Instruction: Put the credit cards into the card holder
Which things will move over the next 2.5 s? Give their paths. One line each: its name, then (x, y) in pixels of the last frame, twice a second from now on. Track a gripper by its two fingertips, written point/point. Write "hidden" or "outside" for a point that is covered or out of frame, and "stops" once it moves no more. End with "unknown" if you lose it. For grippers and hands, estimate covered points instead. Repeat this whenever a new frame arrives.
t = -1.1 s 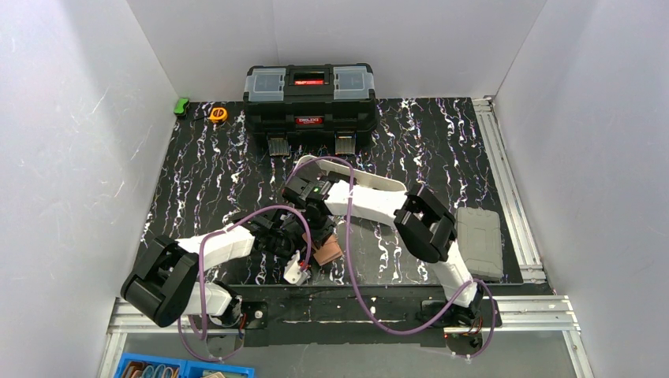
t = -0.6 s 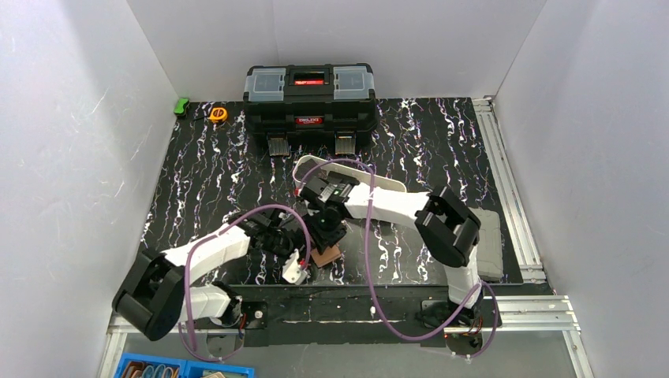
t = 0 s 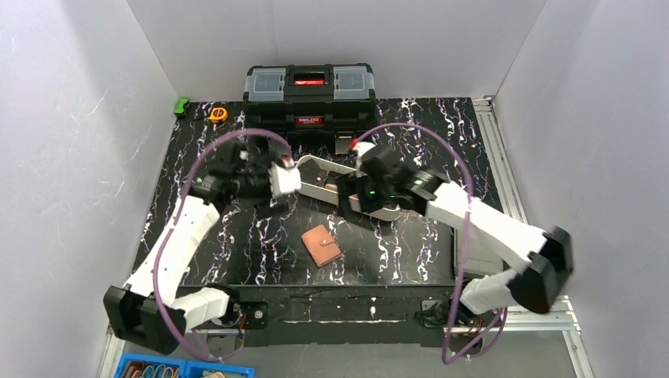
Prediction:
left gripper: (261, 216)/(286, 210) (224, 206)/(241, 193) (232, 214)/(248, 200) (239, 214)/(252, 198) (244, 216)/(253, 197) (256, 217)/(265, 198)
right gripper: (345, 219)/(339, 188) (421, 207)/(427, 178) (440, 202)/(450, 178) (438, 196)/(448, 173) (434, 201)/(444, 180) (434, 201)/(443, 180)

